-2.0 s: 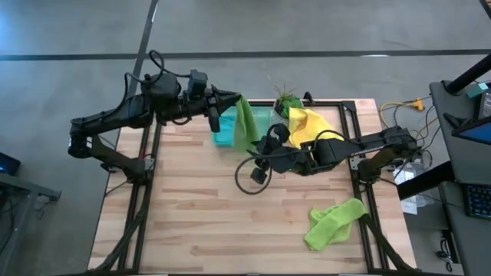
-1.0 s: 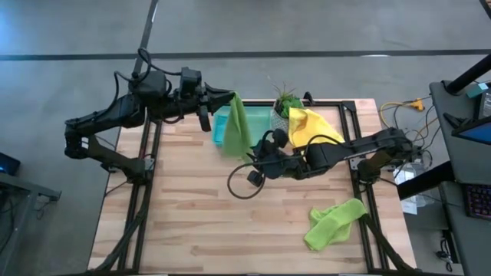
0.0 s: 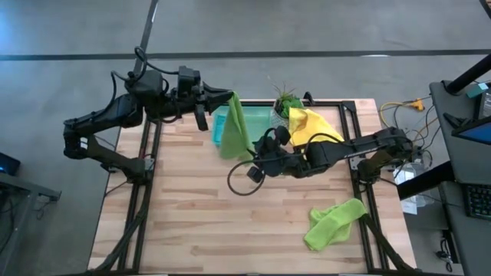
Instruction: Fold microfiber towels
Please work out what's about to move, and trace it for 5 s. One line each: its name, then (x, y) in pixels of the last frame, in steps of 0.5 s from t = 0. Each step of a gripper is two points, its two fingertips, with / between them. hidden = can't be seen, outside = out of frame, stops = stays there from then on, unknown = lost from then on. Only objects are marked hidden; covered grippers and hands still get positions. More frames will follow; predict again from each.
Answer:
green microfiber towel with white tag: (236, 133) (240, 130) (239, 130) (238, 128) (237, 126) (236, 125) (242, 130) (251, 139) (252, 166) (251, 198) (250, 230)
robot's left gripper: (233, 92)/(233, 92) (233, 92)/(233, 92) (233, 92)/(233, 92) (233, 90)/(233, 90) (232, 85)/(232, 85) (231, 83)/(231, 83) (225, 83)/(225, 83) (223, 108)/(223, 108) (218, 122)/(218, 122) (196, 192)/(196, 192) (195, 219)/(195, 219)
robot's right gripper: (249, 149)/(253, 143) (254, 142)/(259, 137) (257, 138)/(262, 134) (250, 143)/(255, 138) (247, 143)/(252, 138) (241, 149)/(243, 147) (251, 145)/(251, 145) (290, 123)/(290, 123) (309, 115)/(309, 115) (301, 181)/(301, 181) (301, 204)/(301, 204)

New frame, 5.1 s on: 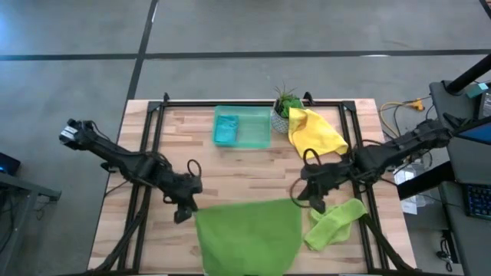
green microfiber towel with white tag: (249, 237) (232, 232) (230, 229) (231, 228) (235, 218) (237, 211) (237, 209) (235, 208) stops
robot's left gripper: (195, 211)/(195, 211) (196, 190)/(196, 190) (195, 187)/(195, 187) (195, 188)/(195, 188) (192, 187)/(192, 187) (191, 179)/(191, 179) (190, 176)/(191, 178) (186, 170)/(191, 179) (180, 167)/(186, 175) (180, 174)/(187, 182) (183, 175)/(190, 182)
robot's right gripper: (299, 199)/(299, 199) (290, 182)/(290, 182) (271, 192)/(271, 192) (263, 190)/(263, 190) (268, 177)/(268, 177) (271, 170)/(271, 170) (268, 167)/(268, 167) (271, 167)/(271, 167) (283, 198)/(283, 198) (285, 212)/(285, 212) (288, 209)/(288, 209)

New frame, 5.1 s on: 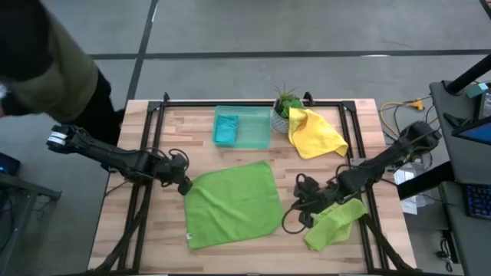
green microfiber towel with white tag: (232, 205) (232, 205) (233, 205) (233, 205) (232, 205) (232, 205) (232, 205) (227, 195) (228, 195) (228, 197) (228, 203)
robot's left gripper: (184, 175)/(191, 182) (184, 175)/(193, 179) (182, 174)/(197, 178) (174, 179)/(191, 178) (172, 180)/(188, 178) (171, 179)/(187, 177) (174, 176)/(189, 173) (177, 164)/(186, 156) (176, 158)/(182, 151) (191, 196)/(201, 199) (189, 233)/(197, 237)
robot's right gripper: (292, 207)/(292, 207) (303, 199)/(303, 199) (307, 197)/(307, 197) (307, 197)/(307, 197) (301, 197)/(301, 197) (279, 186)/(279, 186) (256, 196)/(256, 196) (254, 197)/(254, 197) (253, 195)/(253, 195) (259, 189)/(259, 189) (269, 182)/(269, 182)

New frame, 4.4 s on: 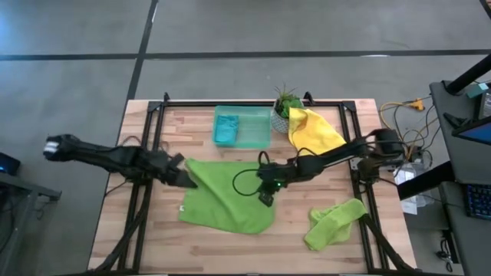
green microfiber towel with white tag: (228, 195) (228, 202) (228, 208) (228, 208) (228, 208) (228, 208) (228, 209) (228, 211) (229, 212) stops
robot's left gripper: (191, 188)/(200, 190) (191, 228)/(199, 232) (191, 231)/(198, 233) (205, 209)/(200, 212) (202, 214)/(202, 215) (208, 220)/(208, 221) (183, 240)/(183, 240) (195, 213)/(195, 213) (194, 212)/(194, 212) (196, 217)/(196, 217) (200, 210)/(200, 210)
robot's right gripper: (257, 191)/(257, 191) (268, 182)/(268, 182) (277, 195)/(277, 195) (269, 206)/(269, 206) (271, 213)/(271, 213) (277, 223)/(277, 223) (265, 233)/(265, 233) (259, 226)/(259, 226) (276, 206)/(276, 206) (279, 204)/(279, 204) (282, 210)/(283, 209)

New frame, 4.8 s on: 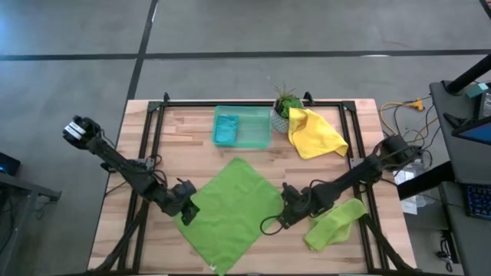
green microfiber towel with white tag: (229, 215) (227, 215) (226, 215) (225, 215) (225, 215) (226, 215) (229, 215) (234, 214) (236, 214) (230, 209) (220, 202)
robot's left gripper: (199, 210)/(199, 210) (204, 214)/(204, 214) (209, 223)/(209, 223) (210, 224)/(210, 224) (210, 224)/(210, 224) (210, 224)/(210, 224) (210, 224)/(210, 224) (210, 224)/(210, 224) (233, 180)/(233, 180) (233, 169)/(233, 169) (194, 167)/(194, 167)
robot's right gripper: (285, 211)/(286, 210) (263, 204)/(265, 203) (258, 203)/(259, 201) (258, 197)/(263, 195) (254, 197)/(258, 195) (257, 197)/(257, 197) (281, 199)/(281, 199) (289, 198)/(291, 197) (285, 195)/(291, 192) (288, 194)/(293, 191) (286, 182)/(290, 178)

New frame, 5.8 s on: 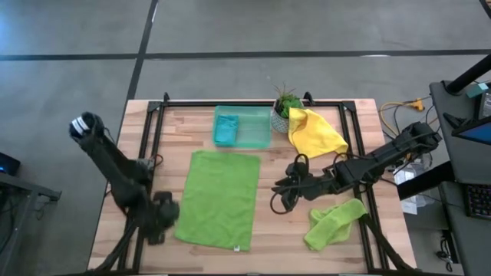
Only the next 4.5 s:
green microfiber towel with white tag: (219, 201) (219, 202) (218, 204) (217, 205) (216, 207) (216, 208) (217, 207) (223, 211) (228, 212) (230, 206)
robot's left gripper: (173, 226)/(173, 226) (177, 241)/(177, 242) (187, 244)/(182, 256) (184, 238)/(182, 246) (181, 245)/(180, 246) (186, 246)/(186, 246) (188, 248)/(188, 248) (186, 253)/(186, 253) (195, 239)/(195, 239) (198, 210)/(198, 210)
robot's right gripper: (272, 189)/(275, 184) (273, 196)/(276, 192) (271, 200)/(273, 196) (255, 235)/(255, 229) (242, 261)/(240, 255) (248, 257)/(246, 251) (253, 251)/(253, 250) (260, 258)/(260, 258) (265, 238)/(265, 238) (265, 211)/(265, 211)

